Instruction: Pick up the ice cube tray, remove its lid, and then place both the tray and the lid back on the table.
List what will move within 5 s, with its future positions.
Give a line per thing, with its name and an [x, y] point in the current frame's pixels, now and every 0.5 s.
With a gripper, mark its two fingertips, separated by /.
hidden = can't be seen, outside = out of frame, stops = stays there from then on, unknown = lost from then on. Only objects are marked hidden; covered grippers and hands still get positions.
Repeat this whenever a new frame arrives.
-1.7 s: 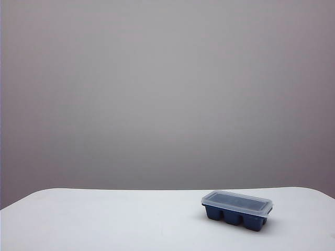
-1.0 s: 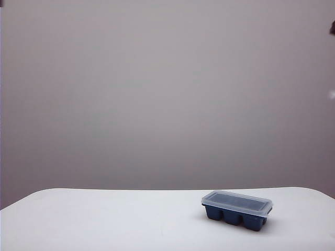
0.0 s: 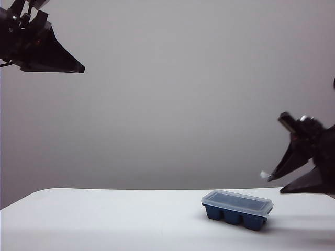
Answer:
dark blue ice cube tray: [237, 211] [237, 211] [237, 211] [237, 211] [231, 207] [205, 172] [161, 123] [118, 90] [117, 82] [118, 77] [118, 76]
translucent plastic lid: [237, 203] [237, 203] [237, 203] [237, 203] [231, 200] [206, 166] [163, 115] [120, 81] [120, 73] [121, 68] [121, 67]
robot's left gripper: [83, 71]/[83, 71] [85, 68]/[85, 68] [85, 68]/[85, 68] [85, 68]/[85, 68] [87, 82]/[87, 82] [80, 81]/[98, 75] [94, 84]/[101, 87] [104, 85]/[108, 89] [107, 84]/[110, 86] [109, 81]/[111, 81] [108, 80]/[112, 81]
robot's right gripper: [272, 181]/[283, 192] [269, 194]/[285, 209] [266, 195]/[281, 209] [258, 209]/[273, 224] [258, 206]/[261, 209] [234, 171]/[235, 174] [191, 114]/[192, 117] [157, 96]/[158, 100] [155, 85]/[156, 89] [156, 84]/[156, 88] [170, 86]/[172, 101]

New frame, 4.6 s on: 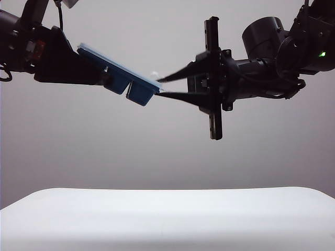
dark blue ice cube tray: [118, 76] [118, 77] [116, 79] [116, 75] [114, 79] [113, 96] [113, 127] [108, 175] [100, 211] [84, 223] [86, 226]
translucent plastic lid: [121, 67] [121, 67] [119, 69] [119, 66] [130, 67] [158, 91] [208, 162] [239, 202] [252, 218] [249, 231] [249, 231]
robot's left gripper: [109, 80]/[112, 81] [109, 79]/[112, 80] [107, 81]/[111, 83] [107, 81]/[111, 83] [106, 87]/[110, 87] [93, 105]/[99, 108] [101, 128]/[103, 135] [96, 179]/[98, 185] [92, 213]/[94, 224] [81, 214]/[89, 234] [54, 158]/[71, 173]
robot's right gripper: [155, 81]/[156, 91] [165, 83]/[166, 99] [161, 86]/[162, 98] [161, 91]/[161, 93] [156, 56]/[156, 58] [206, 68]/[206, 69] [236, 132]/[236, 134] [275, 176]/[276, 177] [276, 178]/[285, 187] [274, 175]/[283, 185] [277, 178]/[278, 179]

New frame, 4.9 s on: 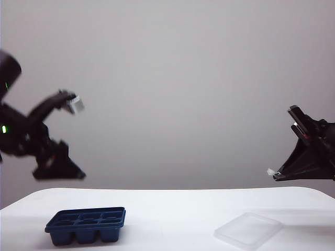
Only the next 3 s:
robot's left gripper: [69, 166]/[84, 183] [21, 87]/[34, 89] outside outside outside outside outside
robot's right gripper: [276, 178]/[277, 180] [290, 122]/[290, 123] [334, 27]/[334, 27] outside outside outside outside

